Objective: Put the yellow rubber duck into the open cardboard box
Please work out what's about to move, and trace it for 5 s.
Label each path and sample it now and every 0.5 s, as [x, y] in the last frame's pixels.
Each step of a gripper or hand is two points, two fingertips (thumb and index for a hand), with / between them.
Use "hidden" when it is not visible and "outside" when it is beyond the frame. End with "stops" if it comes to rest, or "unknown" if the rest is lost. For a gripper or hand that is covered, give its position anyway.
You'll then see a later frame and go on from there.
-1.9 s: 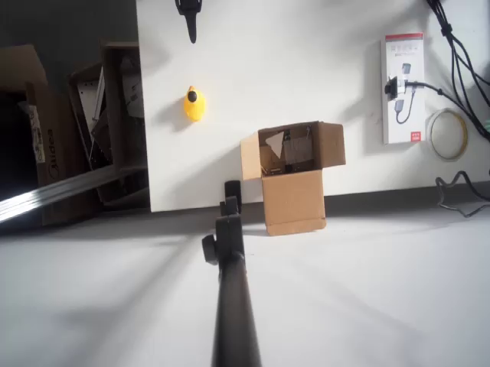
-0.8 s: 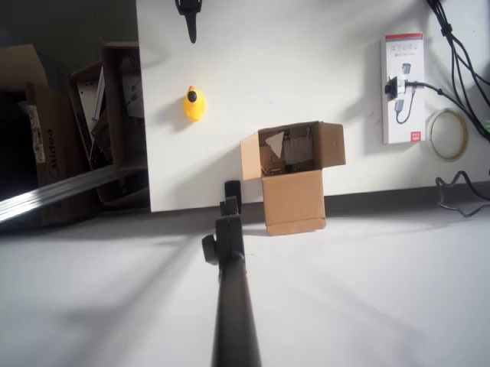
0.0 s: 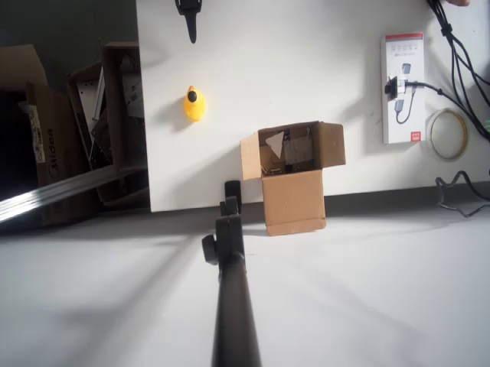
yellow rubber duck: [194, 104] [194, 104] [194, 104] [194, 104] [194, 104] [194, 104] [194, 104] [194, 104] [194, 102] [194, 98] [226, 107]
black robot gripper: [194, 43]/[193, 41] [195, 43]/[194, 41] [193, 43]/[192, 41] [191, 47]/[190, 45] [194, 70]/[192, 65] [197, 92]/[194, 85] [196, 101]/[194, 91] [195, 107]/[194, 95] [192, 106]/[192, 97] [191, 101]/[191, 93] [225, 109]/[223, 102]
human hand: [464, 5]/[452, 2] [482, 3]/[467, 2] outside outside outside [482, 44]/[488, 50] [481, 49]/[488, 56] [479, 55]/[488, 63] [479, 55]/[488, 61] [482, 46]/[488, 51] outside

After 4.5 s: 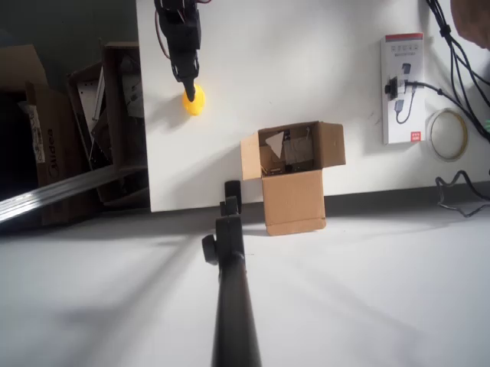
yellow rubber duck: [194, 98] [226, 107] [259, 117] [272, 130] [271, 146] [273, 154] [278, 153] stops
black robot gripper: [191, 101]/[191, 93] [225, 109]/[223, 102] [258, 117]/[255, 110] [273, 125]/[267, 116] [275, 133]/[266, 121] [273, 134]/[264, 123] [265, 124]/[262, 120] [225, 95]/[224, 93] [189, 49]/[188, 47] outside outside

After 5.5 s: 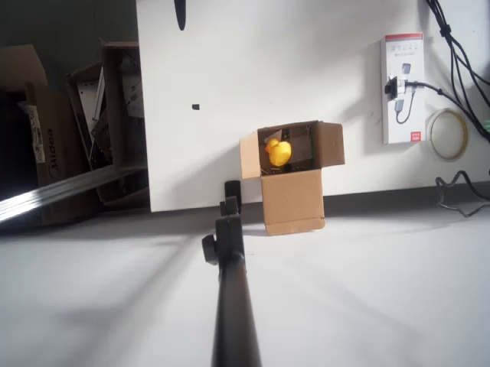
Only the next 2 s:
black robot gripper: [182, 30]/[181, 28] [191, 37]/[190, 35] [195, 41]/[194, 39] stops

